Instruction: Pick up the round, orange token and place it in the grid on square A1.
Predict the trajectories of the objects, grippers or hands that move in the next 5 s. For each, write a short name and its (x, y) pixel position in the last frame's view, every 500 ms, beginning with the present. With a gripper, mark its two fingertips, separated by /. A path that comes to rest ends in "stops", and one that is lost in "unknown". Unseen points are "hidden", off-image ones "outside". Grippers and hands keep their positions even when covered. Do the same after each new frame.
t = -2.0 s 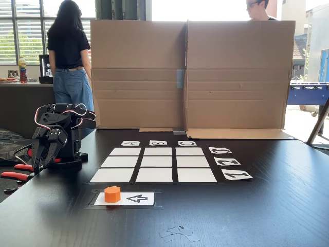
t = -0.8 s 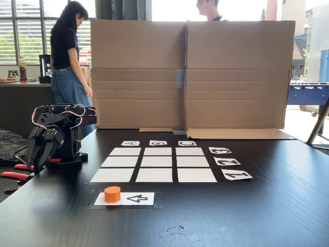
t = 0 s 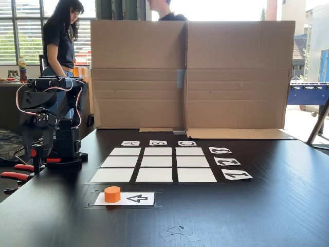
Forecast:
orange token: (113, 195) (113, 195) (113, 195) (113, 195) (113, 195) (113, 195) (113, 195) (113, 195) (111, 181) (106, 157) (100, 138)
black robot gripper: (28, 160)/(43, 162) (36, 166)/(67, 161) (58, 179)/(97, 170) (74, 186)/(112, 176) (90, 193)/(126, 182) (98, 197)/(132, 186) (102, 199)/(131, 191) (104, 200)/(126, 194) (102, 186)/(121, 182) (97, 163)/(117, 158) (92, 143)/(110, 139)

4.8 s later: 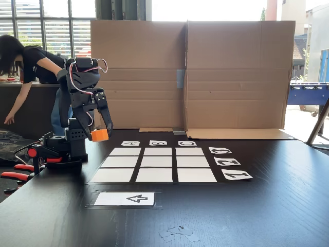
orange token: (100, 135) (101, 142) (106, 159) (111, 168) stops
black robot gripper: (91, 140)/(111, 136) (94, 147)/(109, 143) (98, 164)/(113, 159) (104, 173)/(118, 167) (104, 175)/(118, 170) (102, 177)/(127, 165) (78, 155)/(110, 148) (55, 133)/(92, 130) (46, 140)/(75, 138) (40, 154)/(57, 153) (34, 168)/(39, 167)

